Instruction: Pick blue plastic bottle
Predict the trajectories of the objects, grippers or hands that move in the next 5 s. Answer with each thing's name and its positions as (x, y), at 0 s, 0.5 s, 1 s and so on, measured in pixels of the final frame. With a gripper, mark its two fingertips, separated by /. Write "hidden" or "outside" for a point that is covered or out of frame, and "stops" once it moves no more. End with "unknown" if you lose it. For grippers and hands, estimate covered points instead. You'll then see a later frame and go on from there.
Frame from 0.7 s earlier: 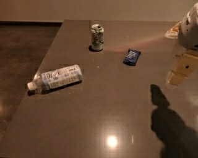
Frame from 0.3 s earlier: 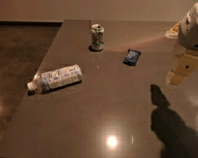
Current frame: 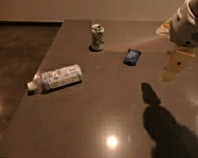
clear plastic bottle with blue and white label: (57, 79) (57, 79) (57, 79) (57, 79) (57, 79) (57, 79) (57, 79) (57, 79) (59, 77) (63, 71) (67, 62)
robot gripper: (163, 83)/(157, 32) (143, 78)/(134, 29) (122, 77)/(113, 31) (101, 79)/(91, 35) (80, 80)/(70, 39) (79, 88)/(70, 51) (83, 89)/(72, 55) (82, 87)/(76, 65) (84, 82)/(80, 65) (88, 76)/(85, 60) (93, 69)/(90, 52)

